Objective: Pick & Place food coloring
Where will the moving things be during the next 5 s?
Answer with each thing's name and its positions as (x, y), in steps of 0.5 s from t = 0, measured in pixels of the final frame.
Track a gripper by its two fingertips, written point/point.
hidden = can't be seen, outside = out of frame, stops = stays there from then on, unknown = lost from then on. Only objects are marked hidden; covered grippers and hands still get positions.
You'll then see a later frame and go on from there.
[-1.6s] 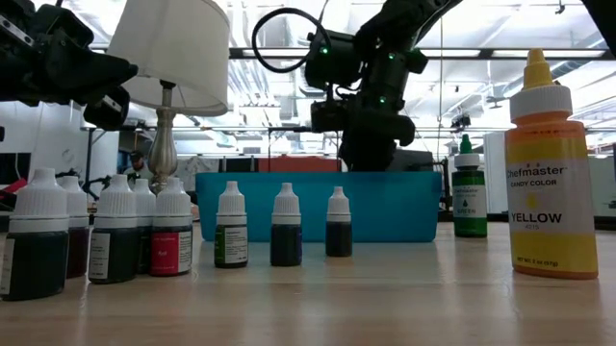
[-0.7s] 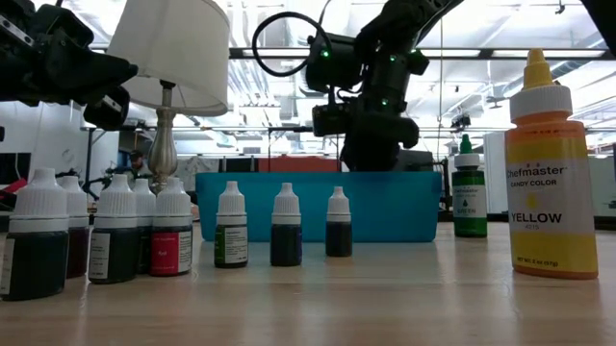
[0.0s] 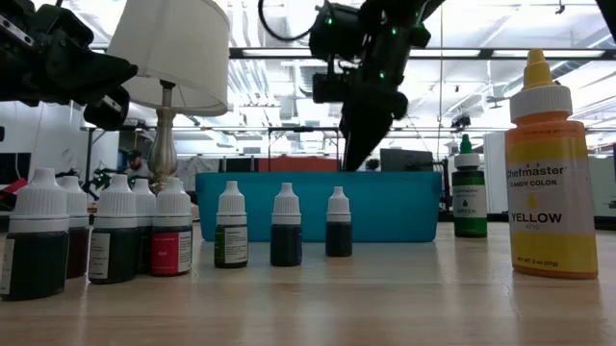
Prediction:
dark dropper bottle with white cap: (339, 222) (339, 222) (339, 222) (339, 222) (339, 222) (339, 222) (339, 222) (340, 222) (341, 223) (321, 186) (295, 140)
robot's right gripper: (345, 176)/(344, 176) (335, 82)/(328, 94) (334, 73)/(321, 97) (364, 166)/(343, 178) (346, 169)/(327, 177) (350, 207)/(331, 208) (352, 210)/(332, 211) (353, 209)/(335, 210) (345, 207)/(334, 208) (342, 207)/(336, 207) (308, 136)/(304, 139)

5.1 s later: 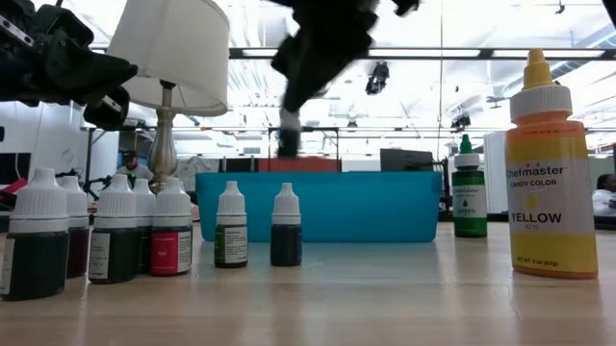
dark dropper bottle with white cap: (290, 131) (284, 148) hidden hidden hidden hidden hidden hidden hidden hidden hidden
robot's right gripper: (288, 113)/(286, 116) (272, 126)/(272, 128) (314, 183)/(315, 183) (334, 208)/(336, 208) (328, 204)/(330, 204) (307, 193)/(309, 194) (286, 188)/(288, 189) (297, 204)/(299, 205) stops

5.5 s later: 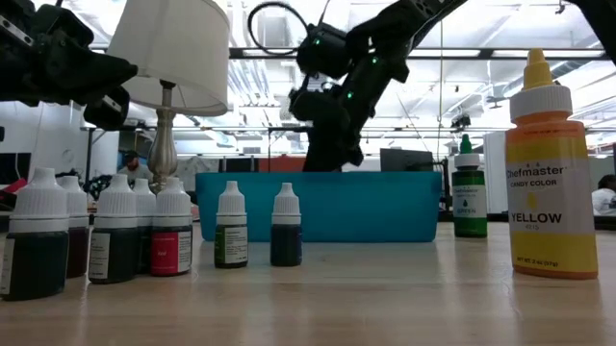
robot's right gripper: (302, 187)/(303, 188) (317, 196)/(318, 197) (323, 205)/(325, 205) (328, 209)/(332, 211) (326, 204)/(331, 207) (320, 167)/(325, 173) (305, 60)/(300, 82) (273, 91)/(265, 114) (284, 138)/(271, 151) (285, 189)/(274, 192) (291, 198)/(279, 200)

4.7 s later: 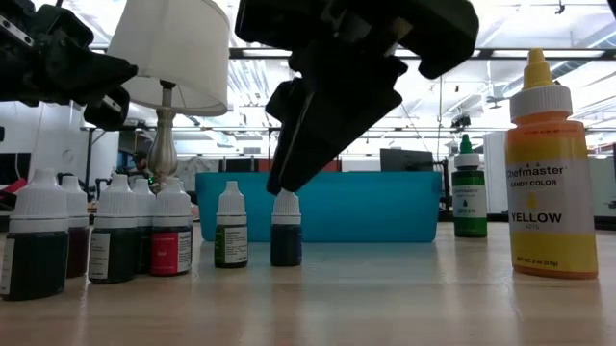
blue-label dropper bottle: (286, 226) (286, 226) (286, 226) (286, 226) (284, 208) (278, 161) (272, 114) hidden hidden hidden hidden
robot's right gripper: (286, 193)/(275, 195) (291, 200)/(278, 202) (287, 211)/(275, 211) (287, 210)/(276, 211) (281, 215)/(279, 215) (284, 129)/(283, 131) (268, 107)/(270, 109) (277, 171)/(278, 172) (286, 204)/(286, 204) (289, 207)/(290, 207) (291, 205)/(291, 205)

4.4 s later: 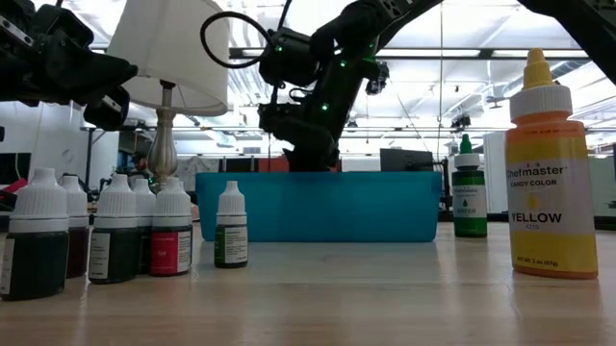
robot's right gripper: (289, 208)/(290, 208) (290, 205)/(291, 205) (292, 206)/(292, 206) (291, 206)/(292, 206) (289, 205)/(291, 205) (287, 205)/(291, 205) (287, 201)/(292, 201) (275, 151)/(280, 155) (259, 35)/(263, 51) outside/(257, 13) outside

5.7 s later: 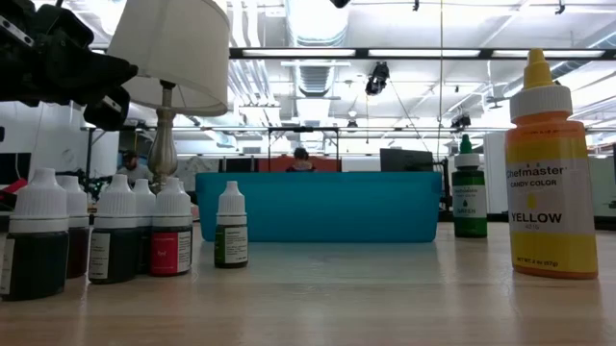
robot's right gripper: outside outside/(281, 29) (313, 32)/(297, 64) (294, 8)/(274, 41) (256, 63)/(237, 93) (230, 132)/(223, 149) (241, 159)/(228, 172) (234, 200)/(222, 207) (228, 196)/(217, 203) (226, 199)/(220, 201) (223, 200)/(222, 201)

